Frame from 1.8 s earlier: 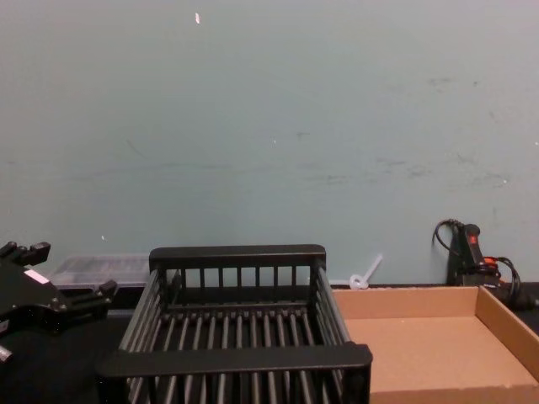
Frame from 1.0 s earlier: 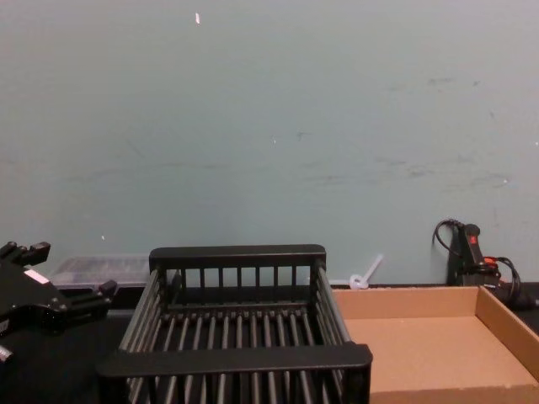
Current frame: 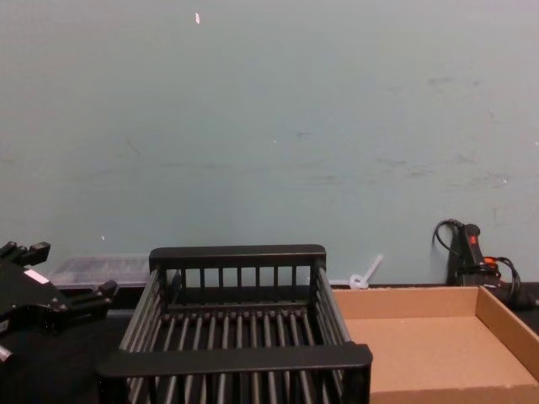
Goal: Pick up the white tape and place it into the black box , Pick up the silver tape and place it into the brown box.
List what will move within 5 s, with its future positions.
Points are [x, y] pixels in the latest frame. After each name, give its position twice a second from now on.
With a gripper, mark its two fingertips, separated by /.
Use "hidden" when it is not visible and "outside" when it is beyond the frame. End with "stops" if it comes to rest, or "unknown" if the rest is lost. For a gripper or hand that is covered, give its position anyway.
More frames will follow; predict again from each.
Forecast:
white tape roll: hidden hidden hidden [532, 397] [499, 351] [436, 322] [369, 301] [302, 280] [284, 280] [283, 316] [285, 370]
right gripper: outside outside outside outside [509, 313]/[515, 306] [455, 297]/[462, 290] [387, 277]/[395, 271] [320, 258]/[328, 251] [302, 257]/[311, 250] [297, 260]/[314, 248] [296, 264]/[331, 240]

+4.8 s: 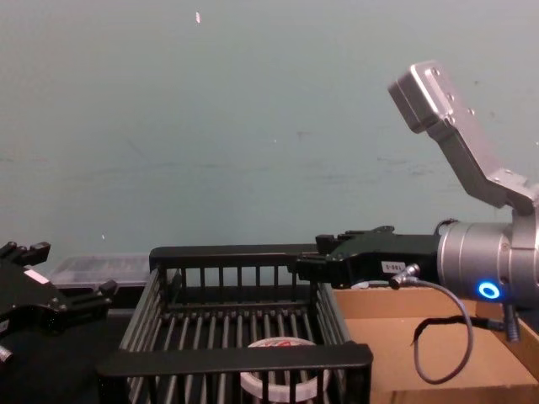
right gripper: [291, 266]/[321, 244] [304, 260]/[346, 233] [322, 267]/[374, 234] [364, 325]/[415, 286] [406, 382]/[455, 337] [417, 402]/[467, 388] outside outside outside outside outside

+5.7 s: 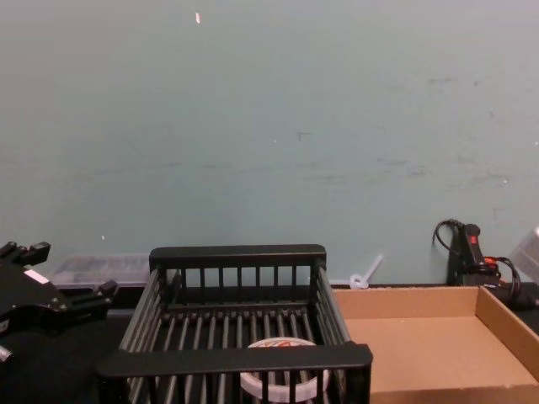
silver tape roll: hidden hidden hidden [454, 388] [454, 353] [454, 318] [453, 326] [453, 345] [452, 359] stops
right gripper: outside outside outside [456, 371]/[470, 360] [457, 338]/[470, 328] [458, 305]/[471, 297] [454, 301]/[475, 289] [449, 303]/[480, 287] [447, 303]/[486, 284] [454, 293]/[499, 271] [460, 283]/[511, 258]

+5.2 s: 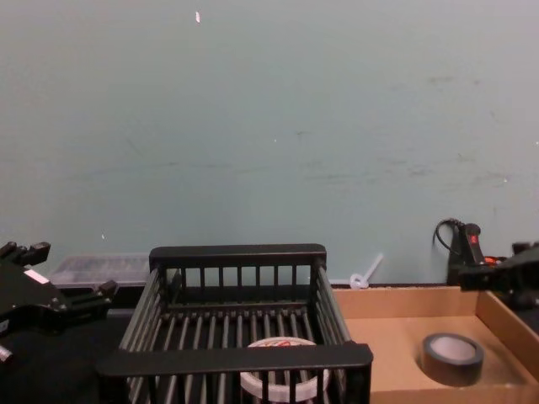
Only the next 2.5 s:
right gripper: [463, 279]/[516, 252] [500, 298]/[535, 271] [511, 311]/[531, 287] [514, 324]/[521, 304] [518, 337]/[511, 320] [519, 339]/[510, 323]

